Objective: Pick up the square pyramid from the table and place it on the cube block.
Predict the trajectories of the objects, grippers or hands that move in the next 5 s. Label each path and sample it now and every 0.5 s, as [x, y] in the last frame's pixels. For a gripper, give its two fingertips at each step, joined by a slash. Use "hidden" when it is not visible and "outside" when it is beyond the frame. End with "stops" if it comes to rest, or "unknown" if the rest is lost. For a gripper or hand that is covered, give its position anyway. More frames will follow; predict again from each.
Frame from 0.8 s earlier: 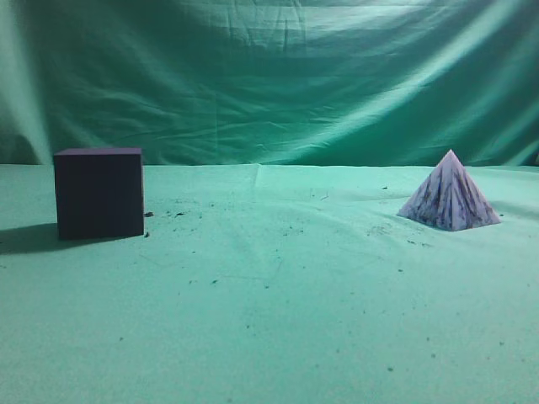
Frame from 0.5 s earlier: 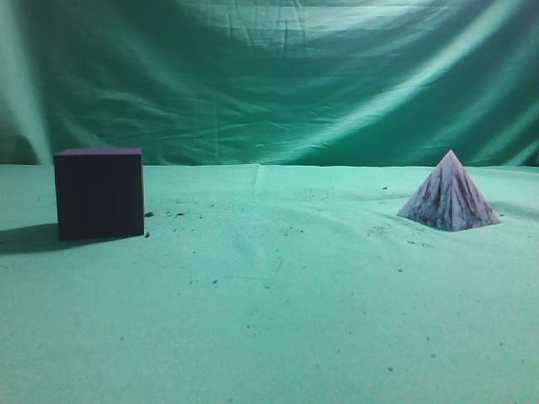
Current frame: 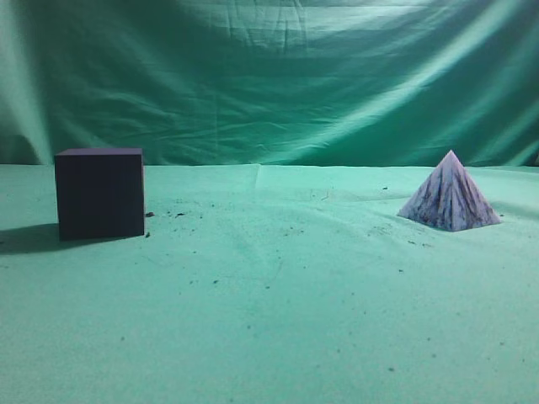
marbled square pyramid: [450, 199] [450, 199] [450, 199] [450, 199] [450, 199] [450, 199] [450, 199] [454, 198] [379, 40] [238, 72] [98, 103]
black robot gripper: outside outside outside outside outside [419, 171]/[507, 172] [422, 226]/[491, 212] [438, 210]/[484, 199] [365, 53]/[412, 44] [219, 82]/[273, 78] [73, 110]/[135, 112]

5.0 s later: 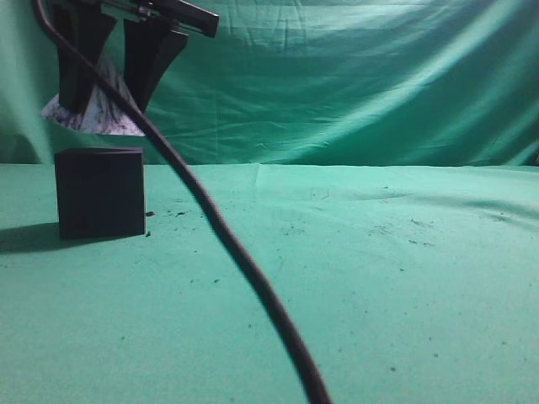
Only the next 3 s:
marbled square pyramid: [98, 103] [79, 120] stops
black robot gripper: [73, 110]/[135, 112] [47, 65]/[157, 76] outside outside outside outside outside

